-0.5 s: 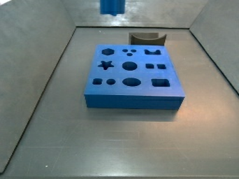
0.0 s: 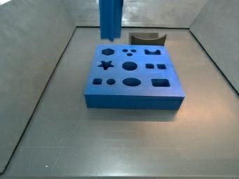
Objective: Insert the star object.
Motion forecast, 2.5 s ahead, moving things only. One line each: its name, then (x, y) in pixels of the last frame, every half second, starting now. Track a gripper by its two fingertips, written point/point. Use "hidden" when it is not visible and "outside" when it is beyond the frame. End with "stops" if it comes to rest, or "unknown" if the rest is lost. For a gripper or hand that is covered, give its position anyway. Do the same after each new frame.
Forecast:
blue star-shaped peg: (111, 16) (110, 36) (107, 46) (105, 50) (104, 56) (105, 63)
robot gripper: (99, 12)/(123, 12) (99, 32)/(122, 32) (97, 44)/(118, 44) (95, 48)/(115, 49) (95, 53)/(114, 55) (96, 61)/(114, 64)

